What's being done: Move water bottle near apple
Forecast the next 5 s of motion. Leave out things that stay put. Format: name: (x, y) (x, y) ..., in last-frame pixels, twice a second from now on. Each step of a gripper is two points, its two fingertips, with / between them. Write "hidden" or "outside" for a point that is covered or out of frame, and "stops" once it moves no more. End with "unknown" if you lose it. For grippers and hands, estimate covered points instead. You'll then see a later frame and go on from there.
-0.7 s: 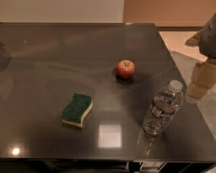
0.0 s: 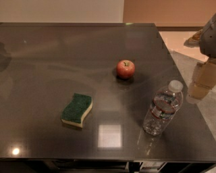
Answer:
clear plastic water bottle: (163, 109) (163, 109) (163, 109) (163, 109) (163, 109) (163, 109) (162, 104) (160, 91) (155, 75) (149, 66) (145, 63)
robot gripper: (185, 44)/(190, 102) (180, 52)/(190, 112) (175, 59)/(189, 123) (170, 66)/(186, 130) (165, 73)/(178, 131) (159, 84)/(167, 124) (156, 85)/(161, 108) (154, 74)/(157, 93) (149, 59)/(152, 77) (145, 49)/(146, 65) (141, 47)/(142, 62)

